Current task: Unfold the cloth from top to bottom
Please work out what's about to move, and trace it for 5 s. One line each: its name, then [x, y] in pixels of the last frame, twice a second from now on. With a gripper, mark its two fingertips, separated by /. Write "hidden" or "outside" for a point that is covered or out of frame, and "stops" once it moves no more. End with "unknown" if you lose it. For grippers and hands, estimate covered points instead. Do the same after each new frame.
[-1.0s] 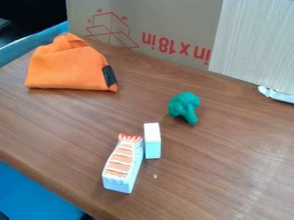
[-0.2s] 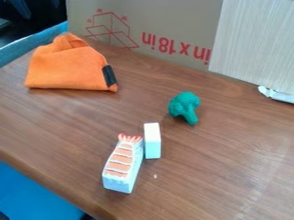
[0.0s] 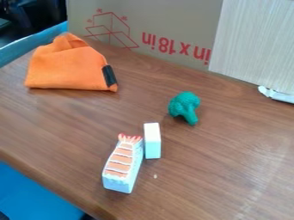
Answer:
orange cloth: [70, 67] [70, 67] [70, 67] [70, 67] [70, 67] [70, 67] [70, 67] [71, 68] [70, 66] [68, 64] [64, 63]
black robot gripper: [29, 26]/[58, 15] [34, 34]/[62, 24] [43, 37]/[69, 28] [43, 37]/[69, 30] [44, 41]/[69, 33] [45, 45]/[69, 37] [49, 50]/[68, 42] [55, 50]/[64, 44] [56, 39]/[62, 37] [52, 31]/[58, 27] [40, 33]/[47, 29]

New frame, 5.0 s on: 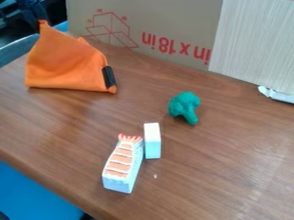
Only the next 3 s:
orange cloth: [64, 63] [62, 65] [62, 70] [65, 86] [61, 95] [57, 101] [54, 107]
black robot gripper: [40, 33]/[47, 29] [27, 40]/[36, 35] [14, 55]/[25, 51] [6, 88]/[14, 85] [0, 105]/[4, 103] outside outside

